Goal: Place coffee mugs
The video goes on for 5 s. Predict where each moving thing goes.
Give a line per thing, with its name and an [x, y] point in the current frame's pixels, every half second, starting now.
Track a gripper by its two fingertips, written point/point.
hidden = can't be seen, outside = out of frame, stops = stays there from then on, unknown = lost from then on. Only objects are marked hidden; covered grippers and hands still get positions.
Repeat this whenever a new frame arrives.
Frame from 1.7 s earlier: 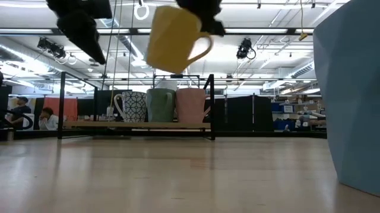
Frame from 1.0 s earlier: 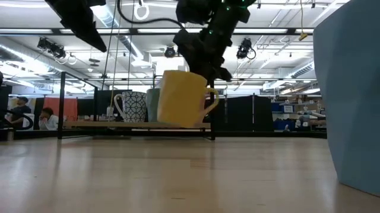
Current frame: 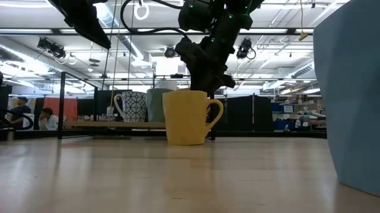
yellow mug: [188, 117] [187, 118] [187, 118] [187, 118] [187, 118] [179, 118] [169, 117] [141, 93] [128, 86] [126, 91] [125, 98]
robot's left gripper: [110, 48]/[110, 45] [118, 36]/[115, 28] [163, 16]/[156, 5] [174, 79]/[166, 76] [177, 94]/[169, 96] [170, 102]/[166, 104] [155, 106]/[154, 107] [124, 76]/[121, 76] [114, 77]/[112, 77] [114, 80]/[112, 81] [114, 87]/[112, 87]
robot's right gripper: [192, 103]/[196, 106] [192, 93]/[198, 97] [228, 51]/[231, 57] [231, 54]/[235, 59] [243, 70]/[247, 74] [242, 70]/[246, 74] [242, 70]/[246, 74] [238, 68]/[242, 73] [232, 65]/[235, 70] [230, 63]/[233, 69] [228, 62]/[232, 68]

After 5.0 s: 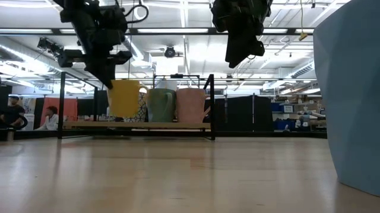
yellow mug: [125, 98] [128, 102] [129, 104] [129, 105] stops
robot's left gripper: [114, 87]/[112, 87] [118, 94]/[116, 94] [119, 94]/[116, 95] [120, 95]/[117, 96] [123, 94]/[118, 95] [123, 87]/[118, 89] [123, 65]/[120, 65] [128, 56]/[126, 53] [128, 55]/[126, 52] [128, 55]/[127, 51] [131, 53]/[129, 50]
robot's right gripper: [228, 62]/[232, 68] [228, 62]/[232, 68] [228, 62]/[232, 68] [228, 62]/[232, 68] [228, 62]/[232, 68] [228, 62]/[232, 68] [233, 52]/[236, 59] [288, 40]/[289, 46] [333, 40]/[334, 43] [351, 70]/[360, 70] [343, 92]/[353, 91]

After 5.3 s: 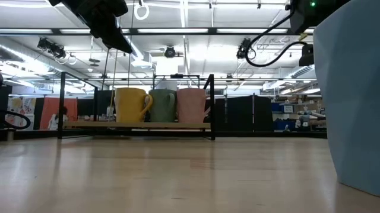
red and white patterned mug: hidden hidden hidden [227, 97] [177, 102] [157, 110] [150, 112] [149, 113] stops
robot's left gripper: [131, 52]/[130, 49] [131, 52]/[130, 49] [131, 52]/[130, 49] [131, 52]/[130, 49] [131, 53]/[129, 50] [130, 54]/[128, 51] [130, 54]/[128, 51] [130, 54]/[128, 51] [130, 54]/[128, 51] [115, 62]/[113, 58] [106, 62]/[104, 56]
robot's right gripper: [341, 100]/[352, 98] [346, 109]/[356, 108] [315, 106]/[317, 107] [222, 81]/[224, 82] [153, 86]/[155, 88] [145, 93]/[148, 95] [138, 92]/[143, 95] [133, 88]/[142, 95] [133, 75]/[144, 84] [177, 65]/[185, 69] [186, 98]/[194, 98]

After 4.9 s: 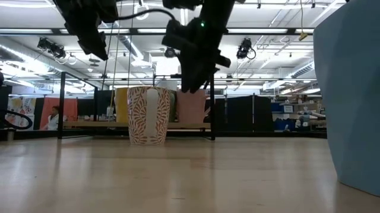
red and white patterned mug: [148, 115] [148, 115] [149, 115] [146, 115] [144, 115] [144, 115] [144, 115] [143, 115] [141, 115] [138, 89] [131, 65]
robot's left gripper: [106, 60]/[104, 54] [105, 87]/[103, 84] [124, 102]/[123, 102] [131, 95]/[132, 97] [132, 85]/[133, 86] [163, 55]/[163, 49] [155, 80]/[155, 77] [149, 96]/[149, 96] [147, 100]/[147, 100] [145, 74]/[144, 74] [134, 46]/[134, 46]
robot's right gripper: [185, 93]/[193, 93] [184, 110]/[193, 110] [172, 109]/[181, 112] [154, 98]/[163, 104] [163, 95]/[171, 101] [202, 69]/[207, 74] [204, 69]/[208, 73] [202, 68]/[206, 72] [201, 68]/[206, 72] stops

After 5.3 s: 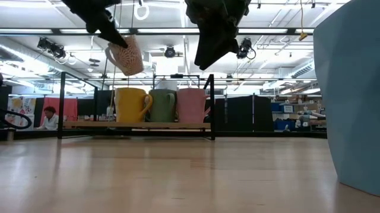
red and white patterned mug: [126, 55] [111, 68] [107, 87] [105, 94] [103, 100] [103, 103] [104, 105] stops
robot's left gripper: [128, 46]/[128, 46] [115, 60]/[115, 60] [112, 78]/[112, 79] [109, 89]/[109, 89] [106, 91]/[106, 91] [107, 97]/[107, 97] [108, 97]/[108, 97] [109, 96]/[109, 97] [109, 95]/[109, 96] [112, 73]/[113, 74] [125, 48]/[125, 45]
robot's right gripper: [198, 66]/[203, 71] [197, 66]/[202, 70] [197, 66]/[202, 70] [197, 66]/[202, 70] [197, 65]/[202, 70] [197, 65]/[201, 70] [197, 65]/[201, 70] [197, 65]/[201, 70] [201, 62]/[205, 67] [247, 31]/[247, 40] outside/[320, 12]

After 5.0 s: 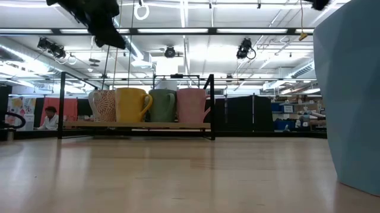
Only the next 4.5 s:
light blue faceted mug: [359, 98] [359, 98] [359, 98] [359, 98] [359, 98] [357, 97] [321, 93] [243, 86] [181, 84] [119, 83]
robot's left gripper: [125, 48]/[125, 45] [129, 41]/[127, 36] [129, 38]/[127, 32] [133, 34]/[131, 29] [133, 34]/[131, 29] [133, 35]/[131, 29] [133, 34]/[131, 29] [112, 29]/[109, 22] [101, 23]/[98, 17] [101, 23]/[98, 17]
robot's right gripper: outside/[320, 12] outside outside outside outside outside outside [270, 75]/[267, 82] [178, 68]/[180, 73] [134, 63]/[137, 68]

